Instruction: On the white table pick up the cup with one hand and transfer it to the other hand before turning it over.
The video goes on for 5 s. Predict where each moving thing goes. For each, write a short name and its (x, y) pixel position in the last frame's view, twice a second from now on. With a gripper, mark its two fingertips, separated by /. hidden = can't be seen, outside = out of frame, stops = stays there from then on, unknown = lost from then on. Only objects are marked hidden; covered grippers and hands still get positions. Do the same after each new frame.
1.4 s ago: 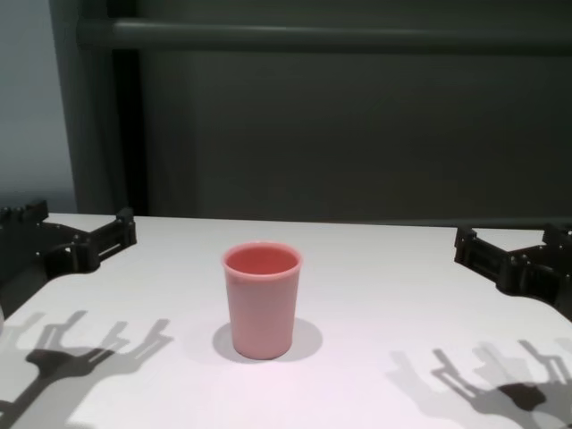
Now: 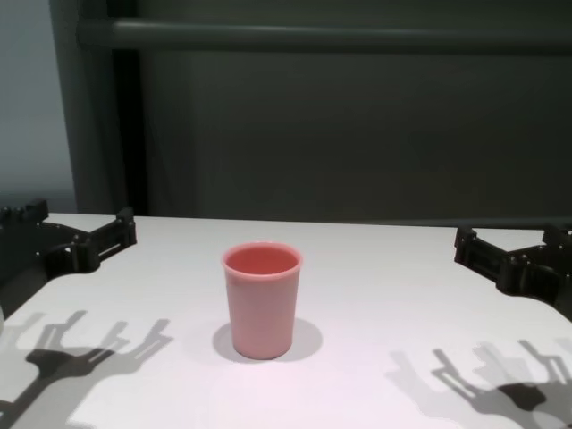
robot's left gripper: (39, 190)/(120, 199) (32, 173)/(115, 191) (70, 145)/(147, 181) (154, 119)/(218, 174) (216, 88)/(263, 164) (262, 95)/(284, 187) (273, 139)/(268, 234) (272, 186)/(249, 275) (288, 221)/(255, 304) (301, 249)/(263, 326) (296, 257)/(256, 331)

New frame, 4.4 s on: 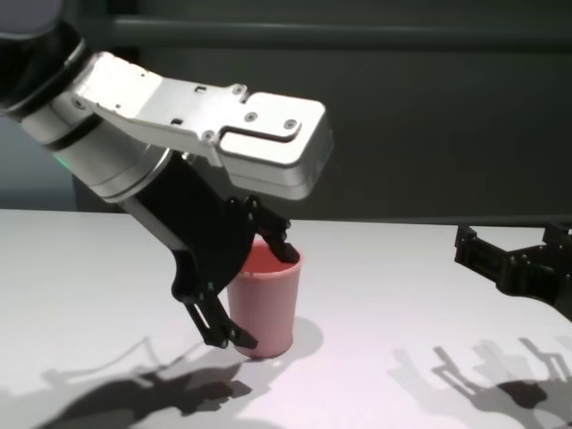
pink plastic cup: (262, 299) (263, 300) (263, 300) (263, 300) (263, 300) (260, 295) (262, 262) (292, 199) (321, 135) (338, 89) (355, 59)
robot's left gripper: (300, 247)/(263, 325) (297, 257)/(258, 331) (287, 258)/(246, 331) (284, 265)/(245, 330) (282, 282)/(256, 328) (272, 294)/(260, 317) (272, 274)/(269, 282) (305, 209)/(305, 215) (335, 142)/(337, 147) (352, 86)/(355, 89) (369, 49)/(372, 51)

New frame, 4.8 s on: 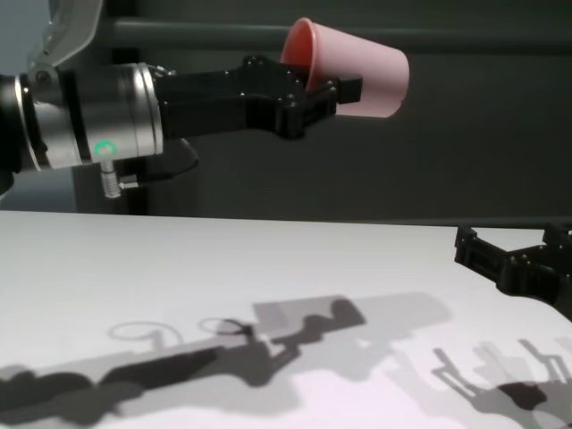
pink plastic cup: (345, 70) (366, 47) (398, 38) (430, 30) (449, 25) stops
robot's left gripper: (359, 64)/(363, 67) (379, 32)/(383, 34) (414, 5)/(417, 6) (452, 3)/(456, 4) (461, 9)/(464, 11) stops
robot's right gripper: (465, 227)/(548, 226) (465, 227)/(548, 226) (465, 227)/(548, 226) (465, 227)/(548, 226) (465, 227)/(548, 226) (465, 227)/(548, 226) (467, 224)/(550, 221) (473, 199)/(559, 196) (508, 143)/outside (569, 77)/outside outside

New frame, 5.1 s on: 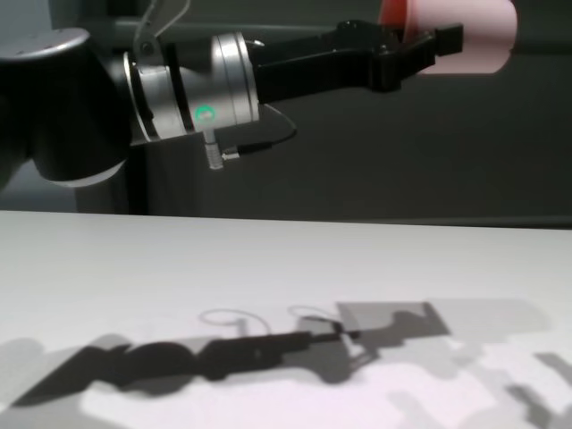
robot's right gripper: outside outside outside/(561, 96) outside/(533, 81) outside/(515, 69) outside/(488, 67) outside/(469, 67) outside/(464, 64) outside/(455, 62) outside/(451, 61) outside/(451, 61)

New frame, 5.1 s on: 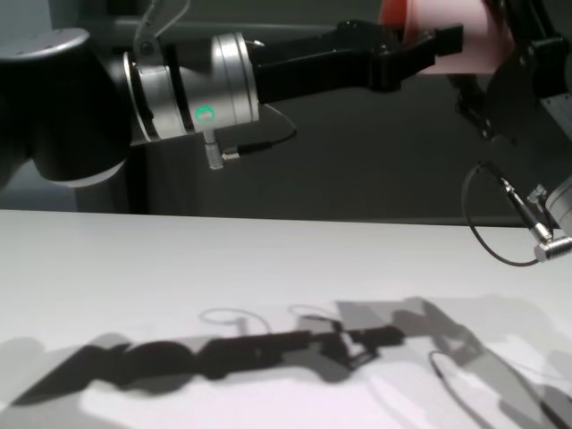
robot's left gripper: (460, 13)/(464, 15) (460, 13)/(464, 15) (460, 13)/(464, 15) (460, 14)/(464, 15) (460, 14)/(464, 15) (460, 12)/(467, 15) (459, 9)/(478, 17) (440, 9)/(477, 26) (399, 16)/(448, 37) (328, 30)/(385, 48) (242, 48)/(308, 61)
robot's right gripper: outside/(450, 61) outside/(449, 59) outside/(450, 54) outside/(452, 48) stops

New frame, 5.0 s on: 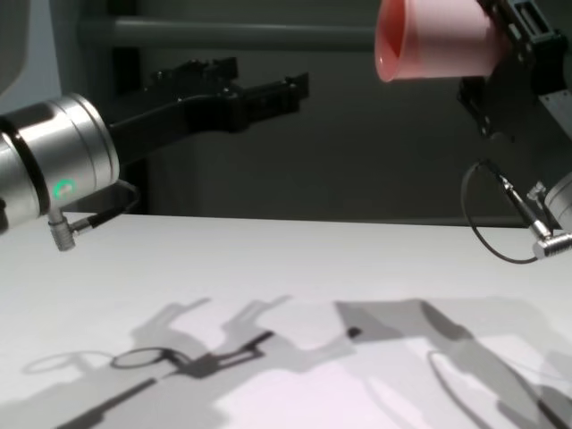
pink plastic cup: (444, 33) (444, 33) (444, 33) (444, 33) (444, 33) (444, 33) (461, 34) (476, 61) (432, 119) (381, 169) (350, 201)
robot's left gripper: (242, 48)/(308, 61) (184, 79)/(258, 87) (144, 110)/(222, 114) (102, 132)/(183, 130) (72, 144)/(155, 140) (62, 146)/(146, 140) stops
robot's right gripper: outside/(452, 48) outside/(452, 48) outside/(452, 48) outside/(452, 48) outside/(452, 48) outside/(452, 48) outside/(471, 49) (497, 2)/(490, 60) (444, 54)/(460, 95) (368, 118)/(403, 132) (329, 165)/(369, 157)

